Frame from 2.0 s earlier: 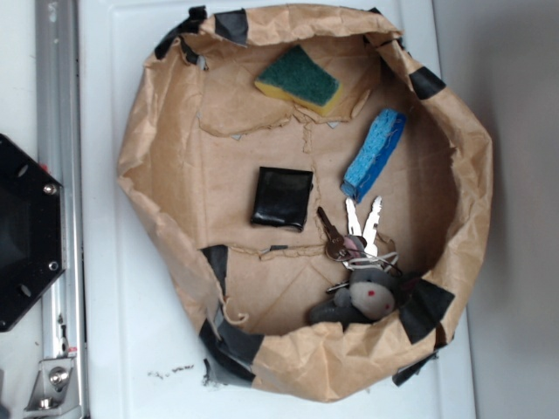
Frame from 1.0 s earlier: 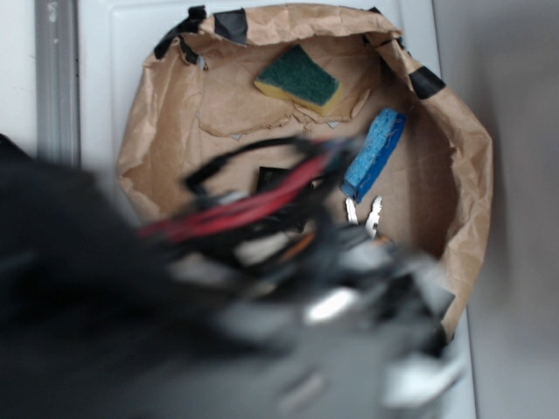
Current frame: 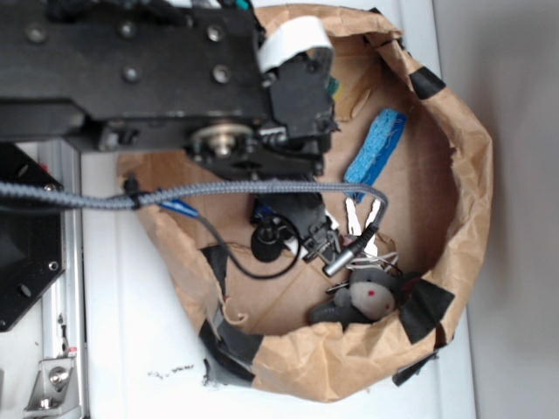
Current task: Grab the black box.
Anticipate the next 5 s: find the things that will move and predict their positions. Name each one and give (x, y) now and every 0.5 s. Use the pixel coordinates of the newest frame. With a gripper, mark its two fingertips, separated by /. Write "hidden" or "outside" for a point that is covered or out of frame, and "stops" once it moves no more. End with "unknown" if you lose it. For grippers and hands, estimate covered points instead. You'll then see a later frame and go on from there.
black box: (282, 198) (282, 198) (282, 198) hidden (282, 198) (282, 198) hidden hidden hidden (214, 200) (214, 200)
robot's right gripper: (237, 157)/(300, 224) (237, 157)/(300, 224) (263, 172)/(320, 238) (288, 170)/(338, 233) (261, 152)/(308, 212) (250, 147)/(289, 210) (231, 156)/(259, 225) (215, 166)/(237, 240) (285, 162)/(312, 209) (312, 171)/(327, 192) (246, 140)/(266, 192)

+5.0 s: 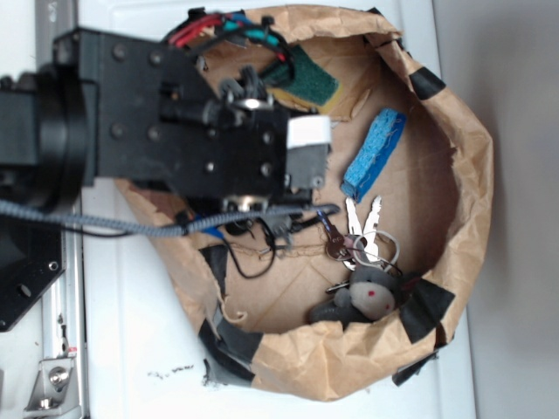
black box: (214, 200) (211, 200) (198, 200) (195, 201) (193, 201) (193, 201) (185, 200) (182, 199) (187, 198) stops
robot's right gripper: (246, 140)/(266, 192) (229, 101)/(257, 175) (228, 128)/(248, 199) (222, 162)/(238, 235) (208, 147)/(225, 227) (203, 137)/(217, 217) (212, 135)/(223, 210) (201, 150)/(208, 225) (179, 149)/(183, 227) (164, 149)/(164, 229) (174, 154)/(173, 232)

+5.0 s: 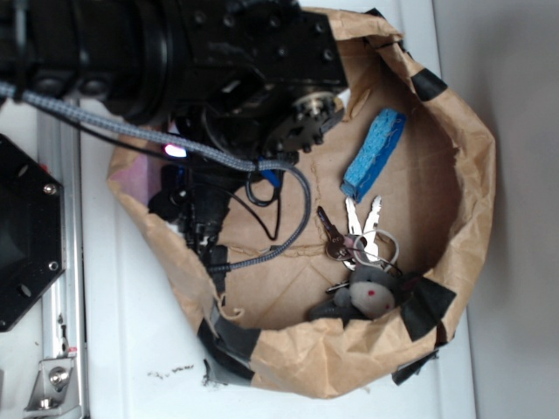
black box: (187, 198) (191, 201) (195, 205) (201, 202) (207, 199) (213, 198) (214, 202) (219, 210) (233, 216) (248, 221) (257, 216)
robot's right gripper: (174, 154)/(173, 232) (195, 167)/(196, 241) (206, 179)/(210, 227) (220, 188)/(222, 209) (236, 174)/(240, 201) (193, 157)/(196, 209) (190, 156)/(194, 225) (189, 160)/(195, 230) (209, 172)/(215, 233) (231, 185)/(236, 216) (249, 170)/(254, 217)

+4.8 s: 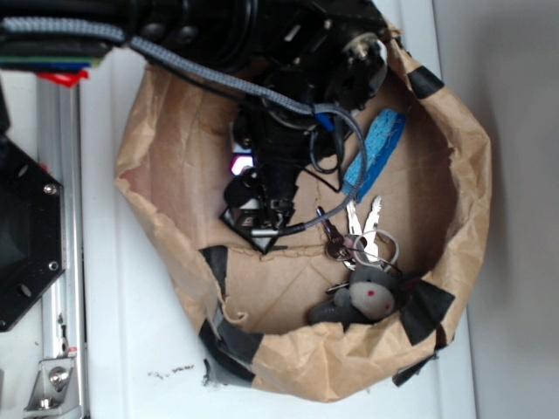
black box: (256, 218) (260, 213) (260, 212) (260, 212) (260, 212) (269, 212) (282, 212) (290, 210) stops
robot's right gripper: (241, 178)/(245, 214) (251, 160)/(256, 221) (241, 169)/(245, 234) (238, 169)/(241, 235) (211, 189)/(211, 254) (236, 189)/(235, 258) (262, 187)/(263, 258) (282, 178)/(291, 250) (286, 175)/(302, 247) (258, 180)/(285, 244) (259, 176)/(290, 237)

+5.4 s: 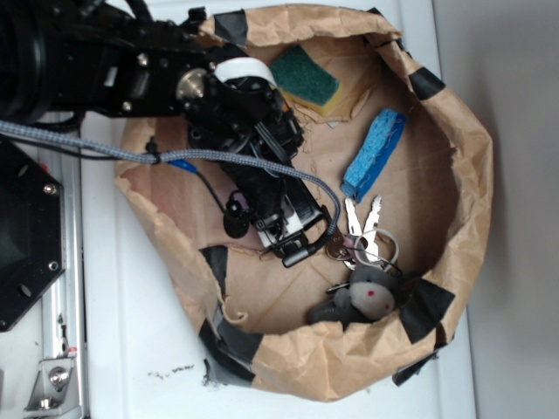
black box: (293, 209) (296, 208) (309, 207) (316, 206) (304, 208) (302, 207) (302, 207) (302, 207) (302, 207) (306, 209) (308, 209)
robot's right gripper: (257, 177)/(286, 239) (259, 183)/(288, 245) (289, 196)/(317, 260) (291, 201)/(315, 260) (283, 197)/(307, 257) (294, 160)/(313, 198) (290, 147)/(301, 171) (264, 156)/(280, 201) (261, 169)/(282, 237) (284, 186)/(300, 255) (281, 188)/(296, 258)

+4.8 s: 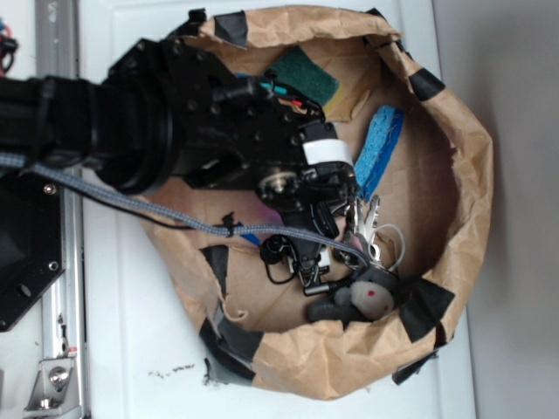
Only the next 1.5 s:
black box: (310, 212) (306, 203) (306, 186) (306, 172)
robot's right gripper: (284, 187)/(300, 256) (278, 190)/(293, 258) (271, 197)/(284, 240) (276, 156)/(296, 203)

